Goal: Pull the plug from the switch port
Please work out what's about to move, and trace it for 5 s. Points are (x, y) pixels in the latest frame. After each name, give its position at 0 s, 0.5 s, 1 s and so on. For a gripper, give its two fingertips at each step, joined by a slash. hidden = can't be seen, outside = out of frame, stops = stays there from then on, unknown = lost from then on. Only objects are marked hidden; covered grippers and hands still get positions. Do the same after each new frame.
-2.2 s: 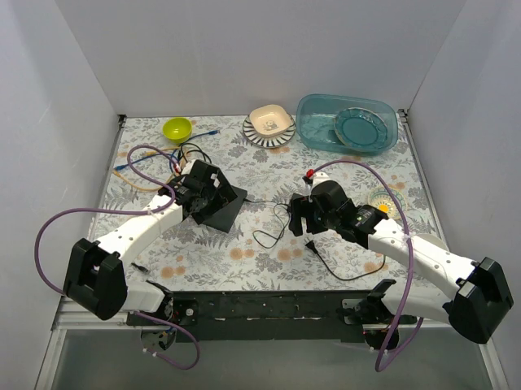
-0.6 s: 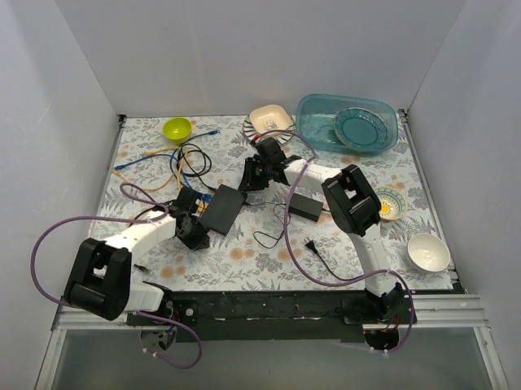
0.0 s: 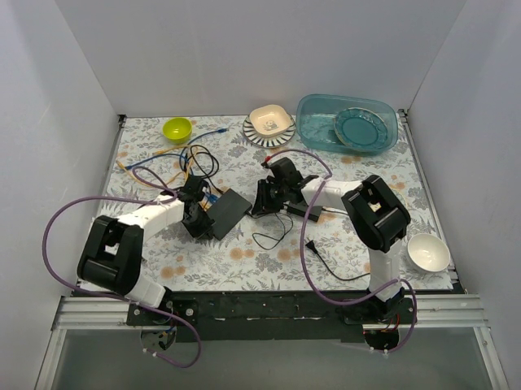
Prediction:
coiled black ethernet cable: (203, 165) (211, 162) (213, 162) (213, 162) (213, 162) (213, 162) (213, 162) (213, 162) (213, 162) (214, 163) (216, 167)
black ethernet cable: (157, 227) (161, 222) (163, 220) (163, 220) (163, 220) (163, 219) (163, 219) (163, 219) (163, 219) (162, 217) (159, 212)
blue ethernet cable: (197, 160) (207, 157) stops
blue ethernet cable: (173, 167) (183, 164) stops
robot's left gripper: (209, 237)/(211, 236) (212, 233)/(214, 231) (191, 211)/(197, 206) (199, 223)/(205, 217) (197, 230)/(204, 225) (197, 195)/(204, 189) (211, 196)/(218, 191) (212, 200)/(220, 195) (213, 207)/(220, 202) (212, 211)/(220, 206) (211, 213)/(219, 209)
robot's right gripper: (252, 213)/(256, 213) (257, 234)/(261, 234) (257, 207)/(269, 204) (264, 207)/(267, 206) (257, 233)/(260, 232) (260, 240)/(271, 235) (252, 211)/(264, 204) (250, 211)/(259, 206) (251, 215)/(257, 210) (255, 222)/(256, 221) (247, 241)/(250, 239)

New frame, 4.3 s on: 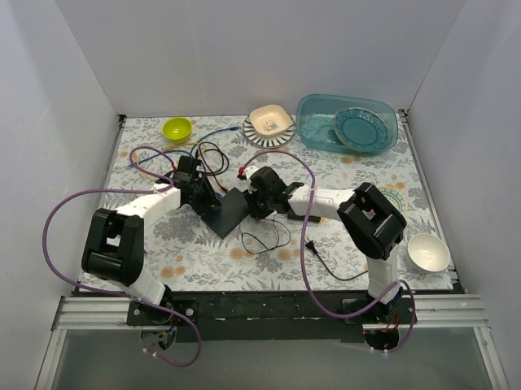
black network switch: (226, 213) (222, 220) (219, 225) (219, 224) (217, 221) (222, 221) (228, 220) (230, 221) (231, 222) stops
coiled black ethernet cable: (213, 162) (215, 166) (217, 169) (216, 169) (216, 167) (217, 167) (219, 167) (225, 167) (233, 169) (239, 170) (246, 171)
black ethernet cable: (163, 219) (160, 214) (158, 210) (157, 209) (153, 209) (155, 207) (160, 203) (164, 201) (170, 197) (174, 194) (178, 193)
blue ethernet cable: (209, 157) (210, 159) (210, 161) (210, 161) (208, 161) (210, 161) (211, 161) (214, 159) (220, 158) (224, 158) (226, 158)
blue ethernet cable: (182, 164) (183, 165) (183, 167) (183, 166) (181, 165) (184, 165) (188, 164) (197, 163) (205, 162) (210, 162) (214, 162)
yellow ethernet cable: (168, 180) (169, 179) (171, 179) (171, 179) (168, 179) (171, 178) (174, 177) (180, 176) (186, 174) (190, 173) (193, 172)
yellow ethernet cable: (192, 165) (193, 167) (195, 169) (194, 169) (194, 167) (196, 167) (198, 167) (206, 166) (214, 165) (222, 165) (231, 166)
robot's left gripper: (212, 209)/(220, 204) (211, 214)/(219, 209) (211, 213)/(219, 208) (213, 215)/(221, 211) (218, 222)/(224, 219) (238, 233)/(239, 233) (238, 239)/(239, 238) (240, 239)/(241, 238) (241, 241)/(243, 240) (242, 242)/(243, 242) (241, 245)/(242, 244)
robot's right gripper: (252, 215)/(253, 214) (251, 236)/(251, 236) (247, 236)/(255, 230) (242, 229)/(247, 226) (245, 224)/(245, 224) (245, 224)/(245, 224) (247, 228)/(247, 228) (249, 232)/(249, 232) (251, 236)/(251, 236) (251, 241)/(251, 241) (248, 245)/(248, 245)

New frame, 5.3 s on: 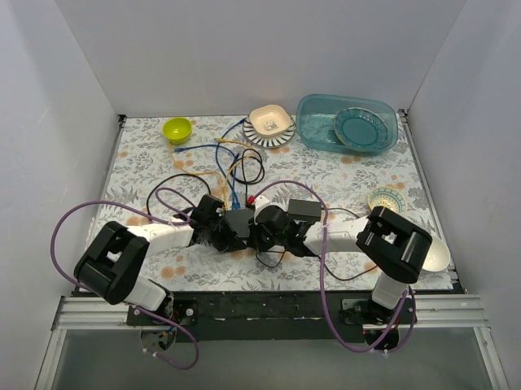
black network switch: (232, 225) (236, 230) (233, 232) (226, 229) (232, 224) (234, 222) (235, 220) (235, 219) (235, 218) (238, 218) (237, 213)
coiled black ethernet cable: (248, 171) (260, 175) (256, 177) (241, 173) (239, 172) (239, 170) (239, 169) (238, 167) (238, 167) (240, 166) (241, 163)
black ethernet cable: (178, 193) (184, 194) (179, 198) (163, 205) (165, 206) (168, 206) (169, 206) (169, 206) (169, 206) (174, 200) (172, 198)
blue ethernet cable: (227, 158) (232, 161) (229, 162) (216, 161) (215, 160) (214, 159) (213, 159) (212, 158) stops
blue ethernet cable: (216, 161) (223, 163) (219, 163) (205, 162) (204, 160) (204, 159) (204, 159) stops
yellow ethernet cable: (194, 172) (200, 174) (197, 176) (186, 179) (185, 178) (185, 178) (185, 178) (185, 178) (185, 178) (185, 177) (183, 174)
yellow ethernet cable: (233, 166) (241, 168) (236, 170) (223, 168) (221, 166) (220, 165) (219, 164) (218, 163) stops
robot's left gripper: (243, 246)/(244, 245) (234, 231)/(236, 230) (238, 202)/(239, 201) (228, 209)/(229, 208) (232, 204)/(234, 203) (239, 215)/(241, 214) (242, 214)/(244, 213) (243, 213)/(244, 213) (254, 223)/(255, 223) (260, 237)/(261, 236) (258, 228)/(259, 227)
robot's right gripper: (250, 246)/(250, 246) (257, 247)/(257, 247) (257, 247)/(257, 247) (251, 237)/(251, 237) (260, 233)/(270, 227) (263, 227)/(273, 221) (260, 224)/(266, 220) (261, 220)/(262, 219) (262, 220)/(262, 220) (262, 223)/(262, 223) (266, 236)/(266, 236)

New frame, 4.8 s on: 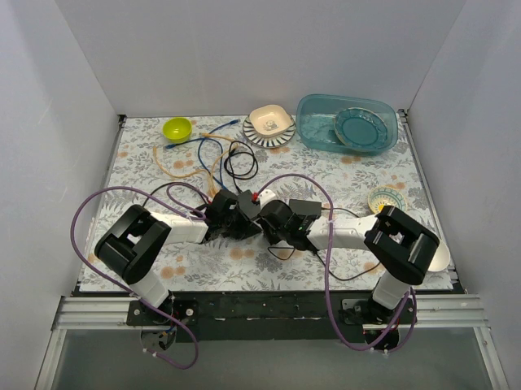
black network switch: (237, 214) (237, 213) (237, 212) (237, 212) (237, 212) (237, 212) (237, 213) (246, 218) (254, 222) (252, 222) (248, 217)
black power adapter with cord: (304, 210) hidden hidden (320, 211) (343, 212) stops
coiled black ethernet cable: (241, 163) (241, 163) (241, 163) (241, 163) (241, 163) (241, 163) (241, 163) (223, 177) (196, 198) (191, 205) (192, 208)
black ethernet cable: (173, 198) (171, 198) (170, 198) (170, 198) (170, 198) (170, 200) (171, 203) (175, 227) (180, 251) (182, 251) (186, 250)
blue ethernet cable: (213, 154) (213, 154) (213, 154) (213, 154) (213, 154) (213, 154) (214, 155) (202, 174) (184, 203) (182, 212) (181, 214)
blue ethernet cable: (205, 155) (205, 155) (205, 155) (205, 155) (205, 155) (205, 155) (206, 156) (194, 176) (175, 209) (171, 224) (171, 227)
yellow ethernet cable: (183, 174) (183, 174) (183, 174) (183, 174) (183, 174) (183, 174) (185, 174) (182, 190) (176, 217) (176, 228) (180, 233)
yellow ethernet cable: (218, 160) (218, 160) (218, 160) (218, 160) (218, 160) (218, 160) (219, 160) (209, 182) (188, 211) (181, 219) (185, 220)
robot's left gripper: (259, 230)/(260, 229) (251, 229)/(252, 228) (240, 227)/(244, 224) (235, 235)/(239, 232) (218, 226)/(222, 222) (206, 206)/(211, 201) (210, 202)/(214, 199) (228, 222)/(229, 221) (239, 240)/(241, 239) (214, 190)/(218, 186) (221, 203)/(224, 201)
robot's right gripper: (266, 233)/(266, 233) (287, 231)/(287, 231) (274, 211)/(283, 207) (296, 206)/(302, 206) (314, 205)/(321, 205) (275, 167)/(276, 167) (255, 212)/(255, 212) (266, 225)/(266, 225) (267, 210)/(267, 210) (256, 210)/(256, 210) (261, 250)/(261, 250)

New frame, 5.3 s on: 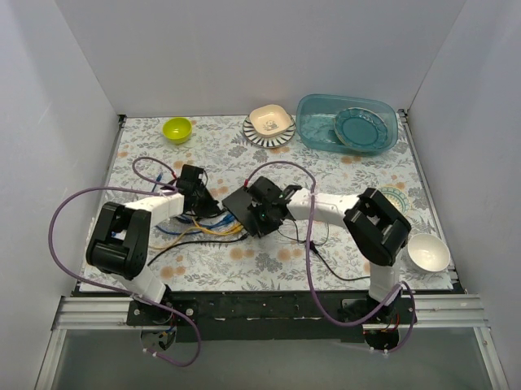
black network switch: (246, 211) (231, 190) (231, 182) (231, 182) (231, 182) (231, 182) (231, 182) (240, 200) (245, 210) (245, 210) (242, 207)
coiled black ethernet cable: (189, 210) (201, 234) (194, 228) (193, 227) (193, 227) (193, 227) (193, 227) (195, 241) (195, 249) (195, 249) (192, 244)
black ethernet cable: (190, 249) (207, 250) (205, 240) (205, 240) (205, 240) (205, 240) (205, 240) (206, 251) (207, 257) (207, 257) (203, 253)
blue ethernet cable: (179, 216) (198, 256) (193, 248) (192, 246) (191, 246) (191, 246) (191, 246) (193, 258) stops
blue ethernet cable: (169, 228) (194, 253) (189, 241) (189, 241) (189, 241) (189, 241) (189, 241) (183, 257) (180, 266) (180, 266) (179, 261)
yellow ethernet cable: (184, 236) (199, 240) (194, 231) (194, 231) (194, 231) (194, 231) (194, 231) (193, 246) (193, 254) (193, 254) (190, 250)
yellow ethernet cable: (188, 220) (223, 261) (231, 253) (228, 253) (227, 253) (227, 253) (227, 253) (229, 276) (230, 288) (230, 288) (229, 283)
robot's left gripper: (219, 212)/(221, 210) (221, 220)/(224, 219) (205, 214)/(209, 211) (197, 209)/(202, 204) (191, 216)/(208, 194) (199, 193)/(212, 173) (207, 186)/(215, 172) (215, 220)/(227, 205) (208, 185)/(220, 169) (230, 188)/(242, 175) (231, 184)/(243, 173)
robot's right gripper: (260, 235)/(260, 235) (253, 182)/(253, 182) (266, 206)/(266, 206) (261, 221)/(261, 221) (252, 171)/(261, 171) (262, 164)/(266, 165) (249, 165)/(252, 166) (259, 196)/(263, 197) (270, 185)/(277, 185) (264, 230)/(269, 229) (258, 229)/(262, 229)

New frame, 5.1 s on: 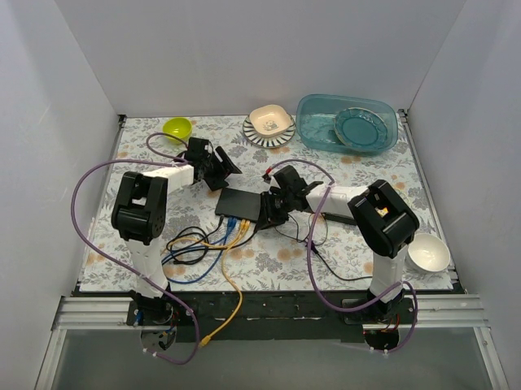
black network switch: (241, 206) (241, 200) (241, 195) stops
black ethernet cable: (202, 252) (208, 249) (209, 246) (209, 246) (209, 246) (209, 246) (209, 246) (209, 246) (210, 247) (212, 248) (214, 247)
blue ethernet cable: (192, 262) (198, 260) (200, 258) stops
blue ethernet cable: (178, 260) (189, 257) (191, 253) stops
yellow ethernet cable: (190, 249) (198, 246) (200, 243) stops
yellow ethernet cable: (229, 282) (236, 276) (243, 273) stops
robot's left gripper: (229, 185)/(242, 173) (222, 187)/(235, 176) (221, 181)/(233, 167) (249, 187)/(254, 178) (248, 190)/(251, 185) (248, 190)/(250, 187) (248, 192)/(250, 188) stops
robot's right gripper: (257, 227)/(260, 227) (260, 213)/(266, 214) (258, 208)/(266, 210) (259, 209)/(265, 211) (259, 212)/(262, 215) (260, 207)/(263, 211) (261, 208)/(262, 210) (261, 209)/(263, 211) (261, 209)/(263, 210) (265, 211)/(266, 211) (271, 218)/(271, 218)

